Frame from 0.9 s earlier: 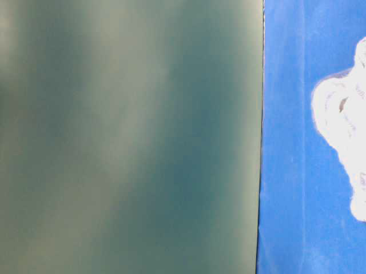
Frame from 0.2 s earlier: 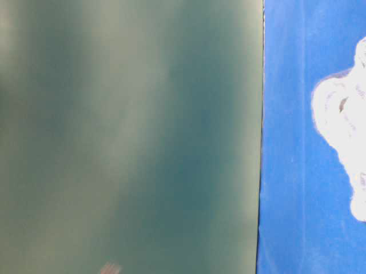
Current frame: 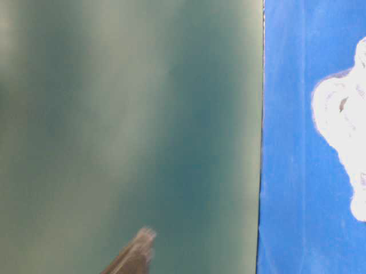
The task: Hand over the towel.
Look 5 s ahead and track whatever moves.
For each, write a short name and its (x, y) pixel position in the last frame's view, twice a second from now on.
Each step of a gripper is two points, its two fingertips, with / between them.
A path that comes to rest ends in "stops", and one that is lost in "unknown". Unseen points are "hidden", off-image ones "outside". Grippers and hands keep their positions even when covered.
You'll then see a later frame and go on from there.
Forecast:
white towel with blue stripes: (349, 123) (349, 123) (352, 124) (353, 126) (178, 103) (89, 130) (86, 131) (86, 137) (90, 166) (88, 177) (82, 170)
left gripper: (145, 229)/(153, 232) (294, 167)/(325, 173) (358, 155)/(365, 167) (360, 154)/(365, 158) (184, 145)/(188, 145) (113, 175)/(116, 177) (110, 176)/(113, 178) (110, 176)/(113, 178) (110, 176)/(113, 178) (108, 174)/(110, 177) (92, 176)/(101, 173)
right gripper: outside outside outside outside outside outside outside (79, 71)/(95, 78) (81, 131)/(91, 131) (81, 155)/(88, 153) (77, 147)/(84, 145)

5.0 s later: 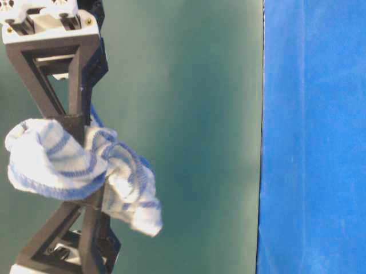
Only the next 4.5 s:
white towel with blue stripes: (82, 170) (89, 140) (87, 127) (234, 145) (324, 157) (322, 157) (321, 154) (320, 150) stops
left gripper: (91, 176)/(101, 172) (38, 257)/(68, 236) (55, 266)/(61, 267) (56, 267)/(61, 268) (56, 266)/(62, 267) (57, 265)/(63, 267) (58, 265)/(63, 266) (57, 265)/(63, 266) (57, 264)/(63, 265) outside
right gripper: (77, 146)/(83, 145) (65, 99)/(70, 97) (63, 85)/(70, 83) (226, 120)/(231, 117) (326, 142)/(329, 138) (323, 140)/(326, 136) (255, 125)/(259, 122) (125, 90)/(132, 89) (80, 46)/(88, 47) (69, 10)/(75, 8)

